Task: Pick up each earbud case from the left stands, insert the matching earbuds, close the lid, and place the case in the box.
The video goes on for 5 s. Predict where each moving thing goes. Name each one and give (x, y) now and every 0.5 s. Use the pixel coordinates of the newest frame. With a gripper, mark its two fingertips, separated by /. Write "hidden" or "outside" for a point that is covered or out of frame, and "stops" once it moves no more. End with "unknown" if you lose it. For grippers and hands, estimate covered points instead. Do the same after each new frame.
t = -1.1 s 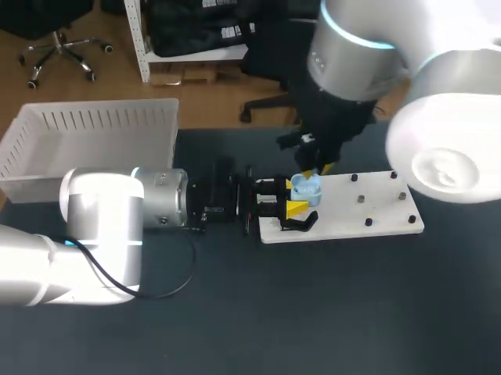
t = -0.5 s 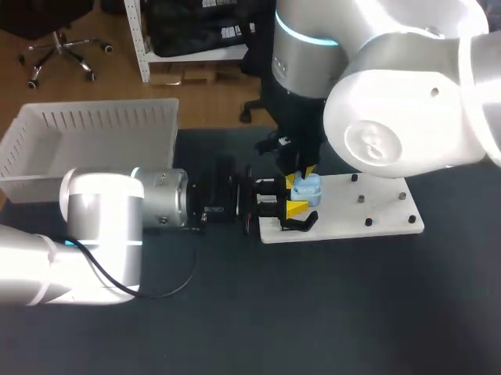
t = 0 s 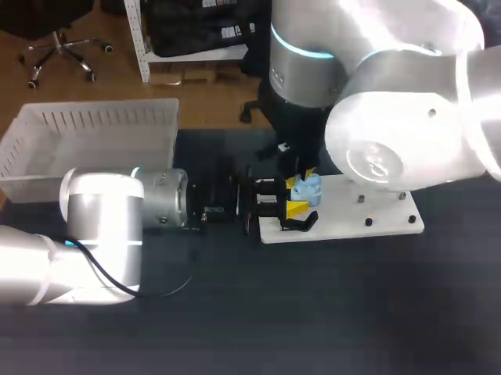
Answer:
robot's right gripper: (293, 181)/(302, 177) (294, 183)/(302, 179) (297, 185)/(305, 180) (299, 188)/(307, 184) (300, 187)/(308, 183) (299, 187)/(307, 183) (298, 187)/(306, 183) (298, 188)/(306, 184) (298, 190)/(306, 186) (289, 176)/(326, 163) (313, 157)/(362, 153)

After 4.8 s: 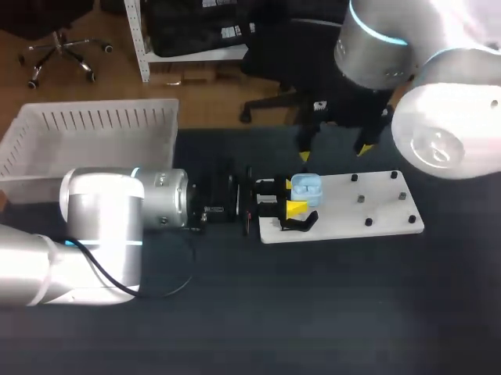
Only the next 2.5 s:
light blue earbud case: (306, 191) (306, 191) (306, 193) (279, 184) (192, 131) (133, 107)
robot's left gripper: (306, 192)/(307, 202) (306, 192)/(307, 202) (306, 192)/(307, 202) (284, 183)/(285, 193) (186, 128)/(189, 138) (108, 100)/(115, 106)
robot's right gripper: (309, 157)/(358, 152) (313, 174)/(361, 168) (315, 180)/(363, 173) (353, 145)/(404, 149) (359, 148)/(411, 153) (359, 148)/(411, 153)

